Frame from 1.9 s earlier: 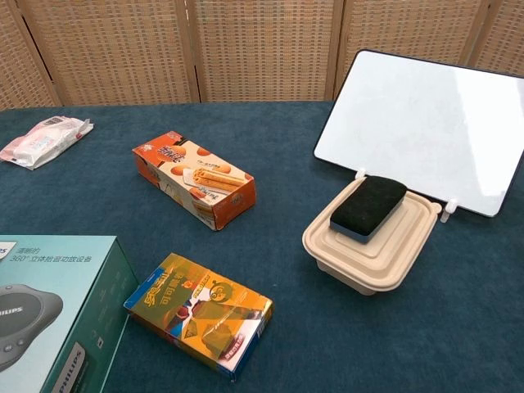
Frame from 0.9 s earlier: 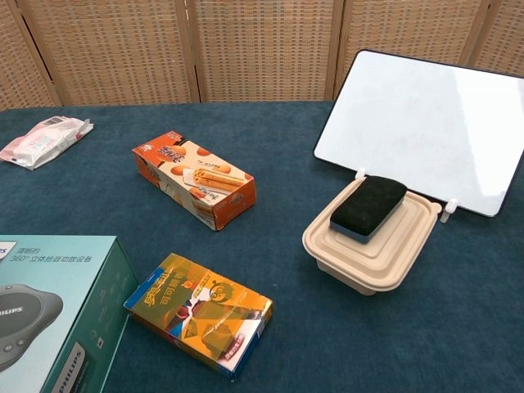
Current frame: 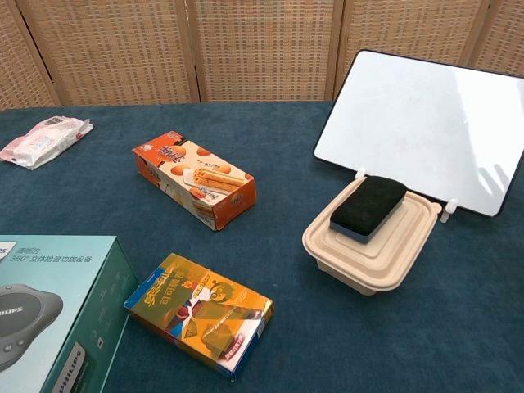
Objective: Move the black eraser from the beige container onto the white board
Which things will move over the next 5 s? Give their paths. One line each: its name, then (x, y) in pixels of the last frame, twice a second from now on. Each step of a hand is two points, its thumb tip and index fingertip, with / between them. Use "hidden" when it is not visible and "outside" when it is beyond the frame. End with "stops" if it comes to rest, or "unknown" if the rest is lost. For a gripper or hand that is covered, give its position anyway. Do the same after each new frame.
five-fingered robot hand: outside (499, 227)/(433, 144) (436, 219)/(382, 154) (426, 219)/(372, 162) (407, 218)/(356, 166) (396, 215)/(347, 167) (402, 219)/(354, 177) (402, 222)/(353, 184) (394, 230)/(348, 193) (391, 235)/(357, 203) (391, 226)/(360, 193)

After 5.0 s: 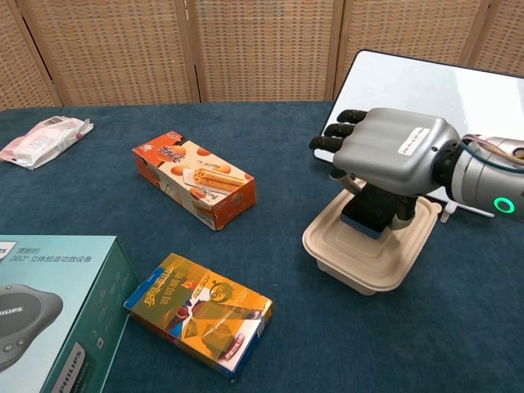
black eraser: (377, 204) (391, 159) (421, 122) (438, 107) (446, 101) (456, 98) (458, 103) (459, 109) (463, 112) (464, 116) (464, 119)
five-fingered robot hand: (391, 226)/(360, 193) (402, 183)/(374, 148) (424, 150)/(407, 108) (436, 137)/(425, 94) (443, 130)/(434, 88) (453, 125)/(443, 85) (456, 129)/(445, 91) (458, 133)/(445, 97) (462, 136)/(449, 100) (463, 140)/(449, 104) (463, 143)/(449, 108)

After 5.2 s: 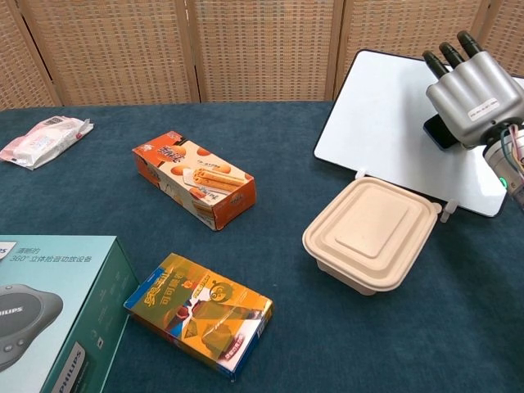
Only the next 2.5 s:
five-fingered robot hand: (465, 142)/(451, 107) (465, 144)/(451, 109) (468, 144)/(454, 108) (467, 144)/(443, 98) (466, 147)/(427, 86) (483, 132)/(447, 44)

